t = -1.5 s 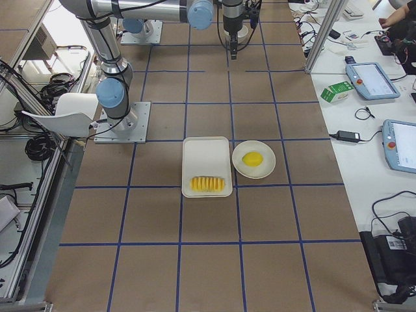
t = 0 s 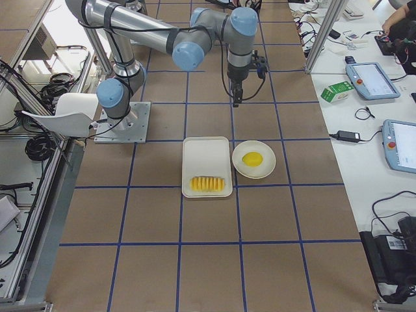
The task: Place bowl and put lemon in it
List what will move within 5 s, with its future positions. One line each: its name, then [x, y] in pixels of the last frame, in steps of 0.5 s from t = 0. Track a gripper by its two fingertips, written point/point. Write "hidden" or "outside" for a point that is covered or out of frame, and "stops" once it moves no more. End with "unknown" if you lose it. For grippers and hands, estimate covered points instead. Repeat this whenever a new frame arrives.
yellow lemon: [252, 159] [252, 159] [252, 159] [252, 159] [252, 159] [249, 139] [245, 108] [240, 78] [238, 60] [237, 53] [238, 53]
white bowl: [236, 33] [236, 33] [236, 33] [236, 33] [236, 33] hidden hidden hidden [228, 61] [227, 63] [225, 64]
right gripper: [236, 107]/[236, 101] [245, 137]/[245, 130] [252, 158]/[251, 150] [255, 169]/[254, 160] [255, 167]/[254, 158] [252, 146]/[251, 138] [246, 116]/[246, 107] [240, 85]/[240, 77] [237, 67]/[237, 59] [235, 60]/[235, 52] [236, 60]/[236, 52]
left gripper: outside outside outside [238, 21]/[238, 17] [236, 28]/[236, 23] outside outside outside [226, 55]/[226, 51] [225, 56]/[225, 52] [224, 58]/[224, 53]

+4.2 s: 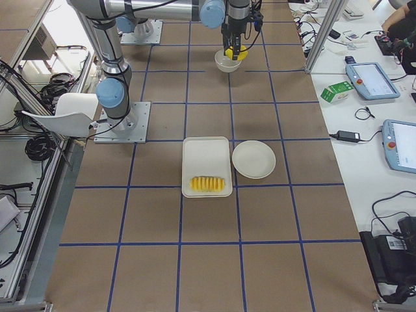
yellow lemon: [237, 53] [237, 53] [239, 54] [237, 55] [233, 57] [228, 59] [227, 61] [225, 63] stops
right gripper: [235, 60]/[235, 52] [235, 60]/[235, 52] [237, 61]/[237, 53] [236, 62]/[236, 54] [232, 63]/[232, 56] [227, 64]/[227, 58] [226, 66]/[226, 59] [225, 67]/[225, 60] [225, 68]/[225, 61] [224, 64]/[224, 58] [223, 60]/[223, 55]

